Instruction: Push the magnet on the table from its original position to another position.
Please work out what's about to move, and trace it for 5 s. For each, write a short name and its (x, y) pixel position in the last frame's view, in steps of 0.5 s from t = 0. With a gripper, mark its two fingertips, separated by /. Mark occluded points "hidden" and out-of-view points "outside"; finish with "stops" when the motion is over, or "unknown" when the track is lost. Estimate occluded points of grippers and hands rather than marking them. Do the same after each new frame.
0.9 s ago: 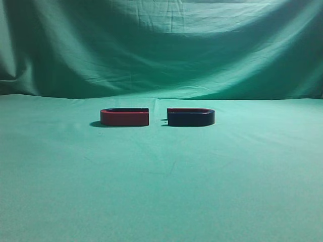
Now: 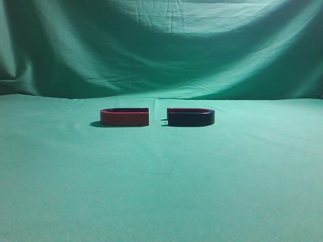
red and blue horseshoe magnet: (191, 117) (191, 117) (191, 117) (191, 117) (191, 117) (191, 117) (185, 117) (173, 117) stops
robot's right gripper: outside outside outside outside (279, 40)/(279, 40) (236, 102)/(236, 102) (221, 123)/(221, 123) (199, 121)/(199, 121) (199, 61)/(199, 61) outside outside

